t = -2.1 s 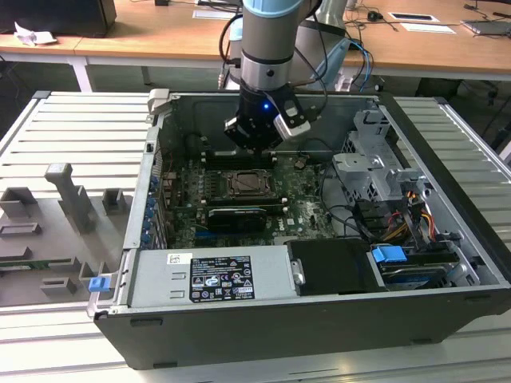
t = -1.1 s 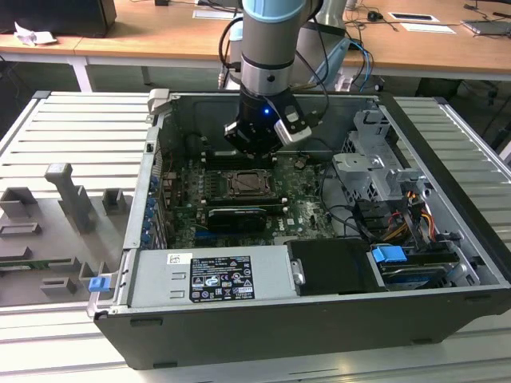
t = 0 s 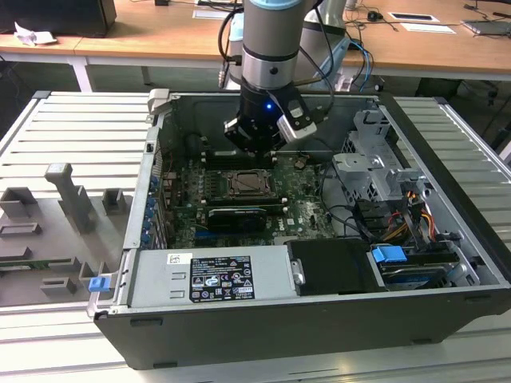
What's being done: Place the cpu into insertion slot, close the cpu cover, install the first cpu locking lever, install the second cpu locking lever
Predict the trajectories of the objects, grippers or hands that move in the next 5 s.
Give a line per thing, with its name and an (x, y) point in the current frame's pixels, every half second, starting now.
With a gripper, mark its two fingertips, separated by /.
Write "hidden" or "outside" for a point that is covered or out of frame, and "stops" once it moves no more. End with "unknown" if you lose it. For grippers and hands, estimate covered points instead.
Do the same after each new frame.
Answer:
gripper: (258, 167)/(257, 167) (258, 172)/(258, 172) (258, 174)/(258, 174) (259, 174)/(258, 174) (259, 173)/(259, 173) (259, 175)/(259, 175) (259, 177)/(259, 177) (259, 178)/(258, 178) (259, 179)/(258, 179) (259, 183)/(259, 183) (260, 187)/(260, 187)

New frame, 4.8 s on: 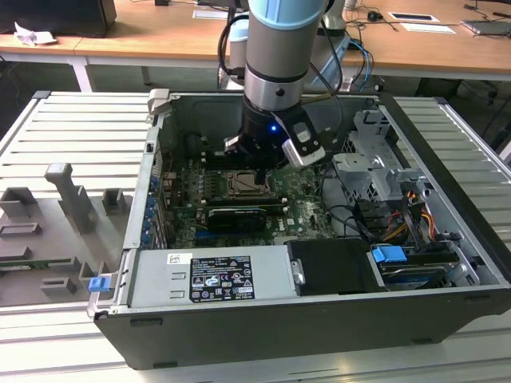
gripper: (260, 185)/(260, 185) (261, 190)/(260, 190) (261, 191)/(260, 191) (261, 193)/(261, 193) (256, 193)/(255, 193) (254, 193)/(253, 193) (254, 193)/(253, 193) (253, 193)/(253, 194) (252, 191)/(251, 191) (246, 185)/(246, 185) (241, 191)/(241, 191)

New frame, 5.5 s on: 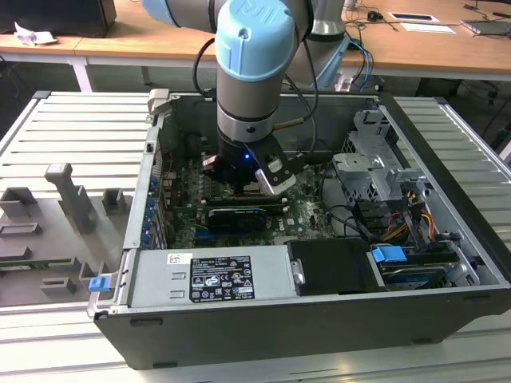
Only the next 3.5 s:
gripper: (239, 195)/(239, 195) (235, 196)/(235, 196) (232, 198)/(232, 198) (229, 200)/(228, 200) (227, 199)/(227, 199) (227, 199)/(227, 199) (227, 192)/(227, 192) (227, 189)/(227, 189)

